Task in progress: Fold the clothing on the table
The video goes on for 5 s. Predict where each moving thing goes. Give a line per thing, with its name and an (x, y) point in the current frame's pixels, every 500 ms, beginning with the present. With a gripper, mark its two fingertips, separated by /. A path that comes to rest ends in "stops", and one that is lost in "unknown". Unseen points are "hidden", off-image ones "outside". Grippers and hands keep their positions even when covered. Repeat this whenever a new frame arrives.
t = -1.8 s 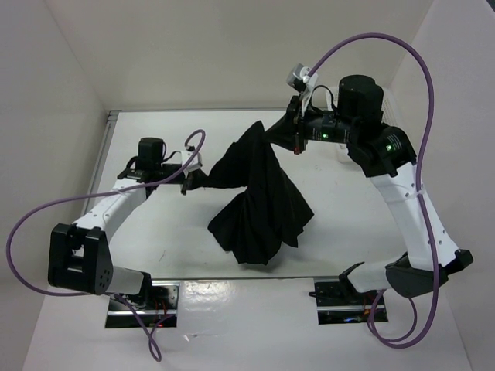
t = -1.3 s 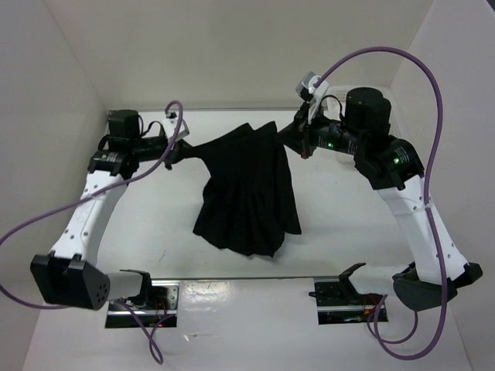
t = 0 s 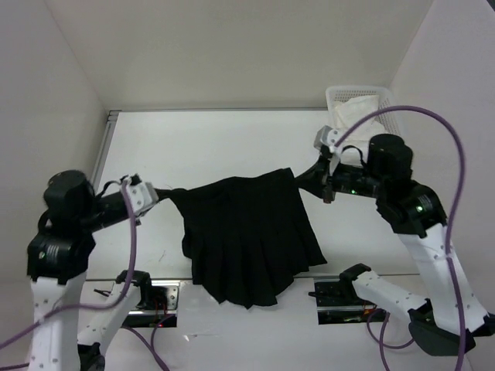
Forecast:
black pleated skirt: (246, 233) (251, 223) (255, 212) (259, 202) (259, 202) (259, 202) (260, 204) (258, 202) (249, 195) stops
robot's left gripper: (172, 189)/(172, 189) (198, 171)/(198, 171) (197, 144)/(209, 153) (181, 138)/(201, 149) (173, 159)/(194, 171) (194, 192)/(209, 197) (198, 200)/(210, 203) (208, 209)/(208, 209) (184, 142)/(190, 146) (193, 186)/(194, 187) (195, 196)/(206, 202)
robot's right gripper: (290, 178)/(290, 178) (279, 167)/(279, 167) (286, 161)/(286, 161) (295, 144)/(313, 137) (258, 152)/(277, 137) (264, 163)/(282, 148) (264, 165)/(282, 151) (267, 169)/(285, 155) (268, 169)/(286, 154) (267, 169)/(286, 154) (272, 180)/(290, 164)

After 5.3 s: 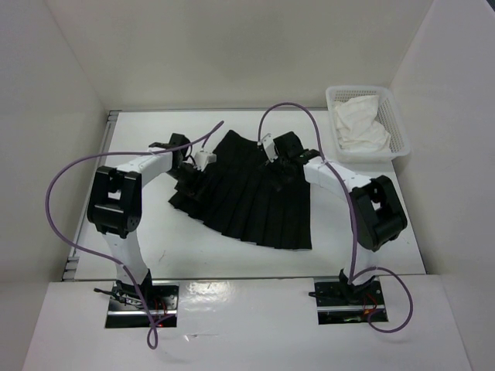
black pleated skirt: (249, 195) (247, 193) (245, 194) (243, 195) (242, 198) (240, 202) (239, 206) stops
robot's left gripper: (193, 197)/(208, 205) (190, 192)/(207, 200) (190, 188)/(207, 197) (188, 187)/(205, 196) (190, 167)/(208, 177) (188, 174)/(206, 184) (178, 178)/(198, 187) (182, 193)/(200, 201) (182, 199)/(200, 207) (179, 199)/(198, 207) (175, 199)/(195, 209)
robot's right gripper: (276, 183)/(294, 167) (278, 193)/(294, 176) (278, 206)/(293, 188) (275, 209)/(288, 191) (255, 242)/(259, 219) (254, 238)/(261, 217) (264, 209)/(281, 195) (266, 205)/(285, 193) (272, 177)/(292, 166) (277, 175)/(297, 165) (276, 176)/(296, 166)

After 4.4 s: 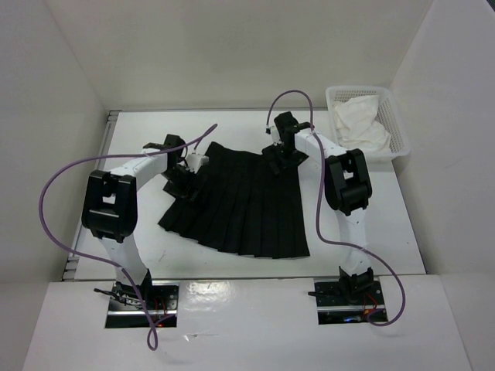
black pleated skirt: (239, 206) (239, 208) (238, 209) (246, 202) (250, 197) (251, 196) (251, 196) (252, 196) (243, 205) (240, 203) (242, 199)
robot's left gripper: (181, 199)/(199, 207) (175, 199)/(195, 208) (175, 199)/(195, 209) (183, 182)/(202, 194) (187, 166)/(206, 178) (175, 179)/(196, 191) (181, 186)/(201, 198) (185, 181)/(204, 193) (187, 167)/(206, 179) (189, 155)/(208, 167) (190, 147)/(209, 159)
robot's right gripper: (277, 175)/(297, 165) (277, 176)/(296, 165) (278, 180)/(297, 170) (287, 199)/(307, 186) (279, 212)/(296, 195) (289, 197)/(307, 182) (288, 196)/(305, 182) (287, 200)/(304, 186) (273, 224)/(286, 205) (268, 231)/(283, 214) (260, 219)/(275, 203)

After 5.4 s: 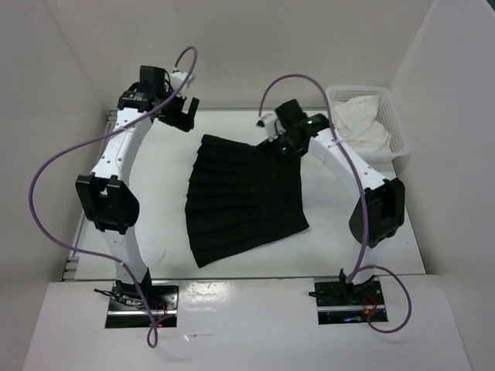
robot's left gripper: (171, 116)/(194, 127) (181, 143)/(196, 147) (188, 136)/(200, 141) (197, 138)/(209, 143) (201, 140)/(209, 143) (209, 144)/(216, 148) (203, 143)/(212, 147) (187, 141)/(204, 150) (184, 169)/(201, 178) (148, 167)/(172, 173) (146, 171)/(170, 176)
robot's right gripper: (268, 175)/(288, 161) (296, 163)/(317, 157) (293, 158)/(312, 152) (291, 159)/(309, 153) (290, 160)/(308, 154) (290, 163)/(307, 157) (289, 163)/(306, 156) (281, 160)/(299, 152) (264, 169)/(283, 160) (233, 175)/(254, 166) (239, 159)/(262, 156)

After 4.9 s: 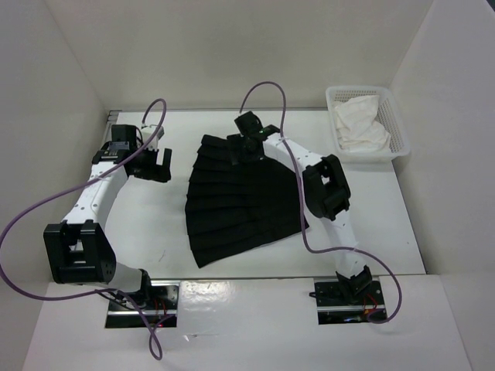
black pleated skirt: (242, 199) (242, 199) (245, 203) (244, 211) (244, 217) stops
robot's left gripper: (146, 172)/(170, 177) (146, 172)/(170, 177) (146, 172)/(170, 177) (146, 171)/(170, 176) (150, 170)/(174, 176) (176, 157)/(193, 165) (193, 157)/(205, 168) (191, 149)/(201, 162) (194, 156)/(202, 170) (200, 157)/(206, 170) (203, 163)/(205, 167)
robot's right gripper: (237, 162)/(259, 158) (244, 161)/(266, 159) (252, 167)/(274, 164) (243, 177)/(265, 171) (243, 184)/(264, 176) (249, 164)/(270, 154) (263, 172)/(284, 163) stops

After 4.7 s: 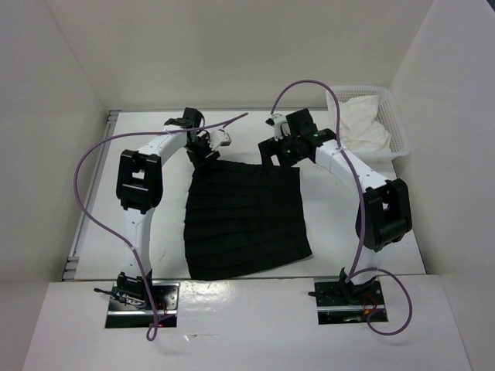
black pleated skirt: (244, 218) (244, 218) (244, 219) (244, 219) (244, 219) (244, 219) (244, 217) (245, 201) (249, 192) (249, 176) (250, 184)
robot's left gripper: (201, 159)/(206, 171) (203, 166)/(204, 166) (201, 171)/(201, 171) (201, 172)/(201, 172) (200, 171)/(200, 171) (199, 171)/(199, 171) (199, 168)/(199, 168) (203, 144)/(203, 144) (200, 141)/(200, 141) (196, 126)/(196, 126) (201, 147)/(201, 147)
robot's right gripper: (263, 171)/(282, 162) (271, 170)/(291, 160) (286, 173)/(305, 165) (286, 171)/(304, 163) (285, 170)/(300, 163) (291, 169)/(292, 168) (292, 168)/(292, 168) (296, 153)/(296, 153) (297, 139)/(297, 139) (298, 129)/(298, 129) (304, 132)/(304, 132)

